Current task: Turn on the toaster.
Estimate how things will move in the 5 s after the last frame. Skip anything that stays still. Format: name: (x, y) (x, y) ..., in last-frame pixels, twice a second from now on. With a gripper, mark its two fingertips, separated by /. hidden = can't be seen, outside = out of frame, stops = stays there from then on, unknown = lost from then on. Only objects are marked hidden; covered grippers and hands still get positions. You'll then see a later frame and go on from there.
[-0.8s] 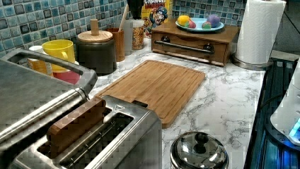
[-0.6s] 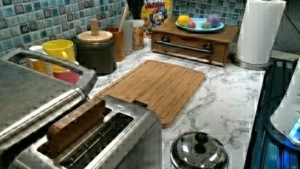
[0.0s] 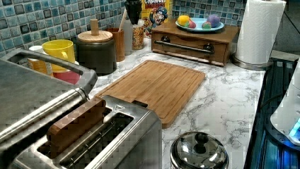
black robot gripper: (134, 24)/(136, 23) (127, 36)/(129, 35) (117, 42)/(119, 41) (108, 43)/(111, 42) (116, 48)/(119, 46) (129, 58)/(132, 57) (142, 81)/(145, 79) (140, 90)/(142, 88) (140, 96)/(143, 94) (137, 105)/(140, 103) (137, 106)/(140, 104)

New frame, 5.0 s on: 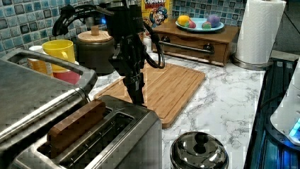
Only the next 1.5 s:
brown wooden toast slice: (77, 129) (78, 139) (77, 140) (76, 142)
black robot gripper: (137, 106)/(140, 104) (135, 117)/(138, 115) (136, 118)/(139, 117) (137, 120)/(140, 118)

